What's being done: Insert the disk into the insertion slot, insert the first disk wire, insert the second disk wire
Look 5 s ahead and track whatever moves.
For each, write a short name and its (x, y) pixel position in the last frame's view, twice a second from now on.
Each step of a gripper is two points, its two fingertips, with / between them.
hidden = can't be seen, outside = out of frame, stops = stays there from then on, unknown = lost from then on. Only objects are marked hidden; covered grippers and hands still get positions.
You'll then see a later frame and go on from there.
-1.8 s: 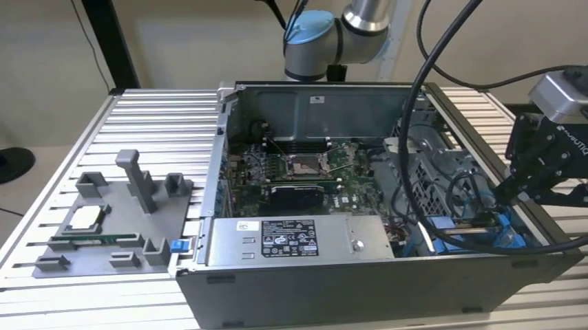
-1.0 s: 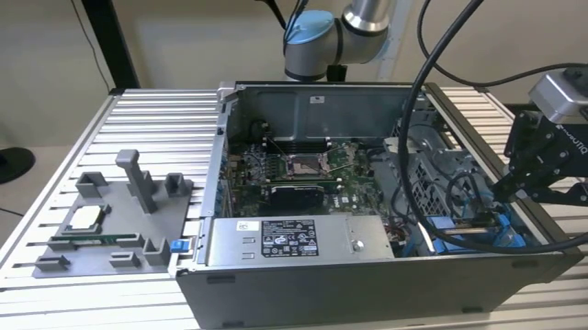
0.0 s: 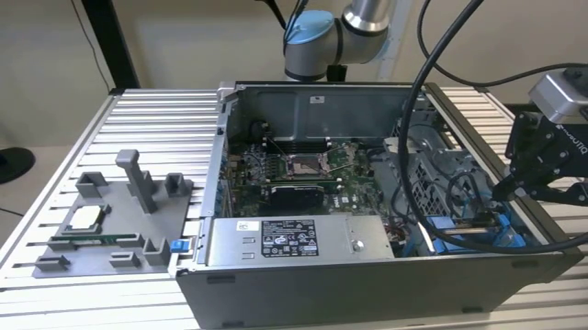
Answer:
black disk wire: (465, 187) (465, 187) (465, 187) (465, 186) (466, 183) (467, 180) (467, 177) (465, 175) (464, 174) (461, 173) (458, 172)
gripper: (503, 192)/(503, 192) (503, 192)/(503, 192) (503, 192)/(503, 192) (503, 192)/(503, 192) (505, 189)/(505, 189) (507, 184)/(507, 184) (509, 180)/(509, 180) (506, 179)/(506, 179) (504, 177)/(504, 177) (499, 177)/(499, 177) (494, 177)/(494, 177)

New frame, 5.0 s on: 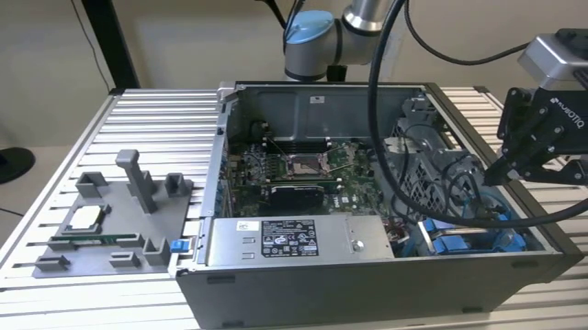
black disk wire: (458, 172) (453, 173) (447, 174) (442, 175) (441, 175) (441, 176) (440, 176) (440, 176) (440, 179) (440, 181) (441, 184)
gripper: (494, 177)/(494, 177) (485, 177)/(485, 177) (476, 178)/(476, 178) (469, 179)/(469, 179) (466, 180)/(466, 180) (466, 180)/(466, 180) (466, 180)/(466, 180) (466, 182)/(466, 182) (466, 185)/(466, 185) (466, 189)/(466, 189) (467, 194)/(467, 194)

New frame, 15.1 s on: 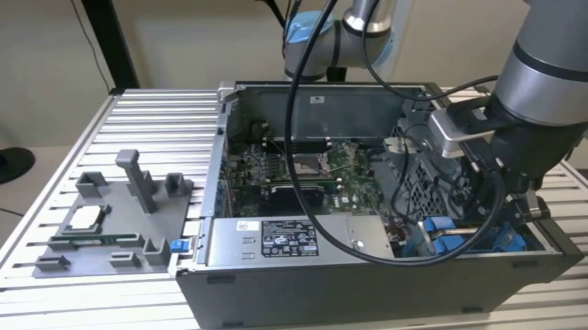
gripper: (475, 210)/(475, 210) (474, 212)/(474, 212) (472, 214)/(472, 214) (465, 200)/(482, 227) (459, 185)/(493, 240) (461, 181)/(496, 236) (467, 172)/(503, 228) (471, 164)/(510, 220) stops

